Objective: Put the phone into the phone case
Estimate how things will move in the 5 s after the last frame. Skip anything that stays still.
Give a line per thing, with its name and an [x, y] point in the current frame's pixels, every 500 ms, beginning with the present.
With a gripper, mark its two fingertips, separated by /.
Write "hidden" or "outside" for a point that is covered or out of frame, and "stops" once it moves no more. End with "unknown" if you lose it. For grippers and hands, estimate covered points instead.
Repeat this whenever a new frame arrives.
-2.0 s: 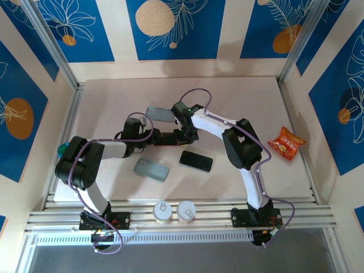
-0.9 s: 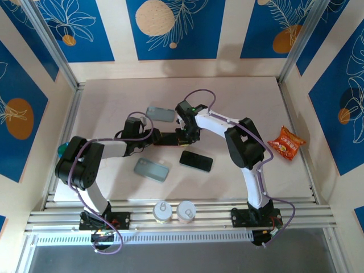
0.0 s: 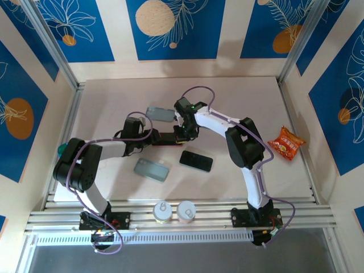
black phone in pink case: [167, 139] [167, 139] [167, 139] [167, 139] [167, 139] [167, 139] [167, 139] [167, 139] [166, 139] [164, 141] [158, 140]
robot's right gripper: [179, 142]/[179, 142] [183, 143]/[183, 143] [182, 144]/[182, 144] [182, 145]/[182, 145] [181, 146]/[181, 146] [181, 144]/[181, 144] [177, 129]/[177, 129] [181, 134]/[181, 134] [180, 137]/[180, 137] [178, 139]/[178, 139] [172, 141]/[172, 141]

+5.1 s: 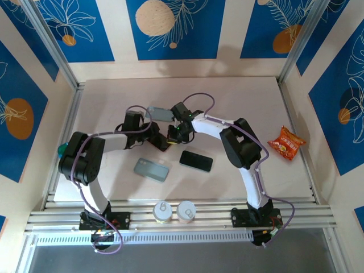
black phone in pink case: [156, 139] [145, 134] [140, 129] [140, 129] [140, 129] [140, 128] [141, 126] [141, 125] [142, 124] [144, 122] [146, 121]
grey-blue phone case: [159, 114] [159, 114] [159, 114] [159, 114] [159, 114] [159, 114] [159, 114] [159, 114] [161, 114] [164, 113] [168, 112]
robot's left gripper: [152, 133]/[158, 129] [144, 123]/[150, 119] [140, 116]/[146, 112] [127, 131]/[134, 126] [129, 138]/[136, 133] [133, 130]/[139, 125] [133, 130]/[140, 124] [134, 128]/[140, 122] [135, 125]/[141, 119] [136, 122]/[142, 117] [139, 108]/[145, 103]
robot's right gripper: [169, 142]/[169, 142] [155, 139]/[155, 139] [150, 134]/[150, 134] [149, 134]/[149, 134] [148, 133]/[148, 133] [148, 129]/[148, 129] [148, 127]/[148, 127] [155, 119]/[155, 119] [163, 117]/[163, 117] [169, 126]/[169, 126] [171, 127]/[171, 127]

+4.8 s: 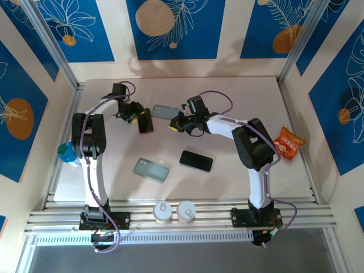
black phone: [207, 122] [207, 122] [207, 122] [207, 122] [207, 122] [204, 124] [202, 125] stops
robot's left gripper: [138, 118]/[144, 113] [139, 104]/[145, 99] [135, 115]/[141, 110] [133, 136]/[140, 131] [130, 138]/[138, 133] [130, 139]/[138, 134] [131, 141]/[138, 137] stops
robot's right gripper: [170, 126]/[170, 126] [174, 125]/[176, 126] [190, 118]/[200, 120] [210, 103]/[222, 105] [208, 111]/[219, 114] [207, 120]/[217, 124] [196, 131]/[210, 132] [193, 128]/[210, 124] [194, 129]/[207, 126] stops

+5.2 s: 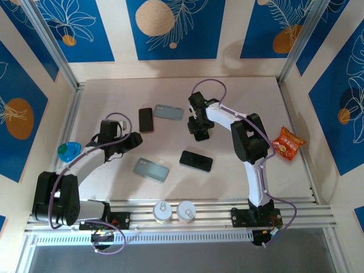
black phone: [200, 128] [193, 128] [188, 130] [187, 131] [186, 131] [186, 132] [185, 133] [184, 124] [184, 119] stops
robot's left gripper: [134, 144]/[141, 140] [151, 135]/[158, 132] [167, 129]/[174, 125] [172, 127]/[178, 123] [177, 127]/[182, 124] [179, 125]/[182, 123] [180, 124]/[181, 124] [175, 116]/[176, 116] [177, 114]/[177, 113] [175, 113]/[175, 113] [171, 117]/[174, 115]
robot's right gripper: [194, 131]/[205, 127] [189, 130]/[199, 124] [183, 134]/[193, 128] [182, 135]/[191, 129] [182, 135]/[191, 129] [181, 135]/[191, 129] [179, 134]/[190, 128] [194, 132]/[204, 136] [187, 124]/[193, 130] [187, 123]/[190, 126] [190, 122]/[190, 122]

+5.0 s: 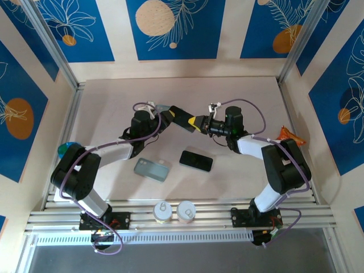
black phone: [184, 119] [188, 121] [205, 118] [209, 112] [211, 111] [215, 116] [215, 125] [202, 127] [188, 130] [185, 132] [183, 133]
grey-blue phone case: [168, 112] [168, 112] [168, 112] [168, 112] [170, 113] [176, 122] [184, 133] [183, 135] stops
robot's left gripper: [171, 117]/[174, 115] [171, 121]/[175, 118] [169, 116]/[174, 115] [173, 110]/[178, 110] [174, 116]/[179, 116] [183, 125]/[187, 124] [189, 139]/[193, 138] [167, 120]/[172, 119] [161, 128]/[167, 125] [163, 127]/[169, 124] [164, 129]/[169, 126]
robot's right gripper: [190, 122]/[190, 122] [193, 123]/[193, 124] [215, 119]/[215, 119] [216, 112]/[216, 113] [218, 113]/[218, 114] [224, 114]/[225, 115] [228, 130]/[229, 131] [212, 131]/[213, 131] [192, 129]/[193, 129] [186, 132]/[187, 133] [187, 132]/[188, 132]

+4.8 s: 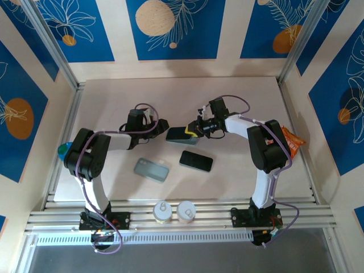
robot's right gripper: [186, 132]/[187, 132] [187, 132]/[187, 133] [185, 131]/[186, 132] [184, 131]/[185, 131] [185, 131]/[185, 131] [184, 131]/[185, 132] [184, 131]/[185, 132] [184, 132]/[187, 134] [182, 129]/[190, 133] [184, 131]/[193, 135] [185, 131]/[195, 136]

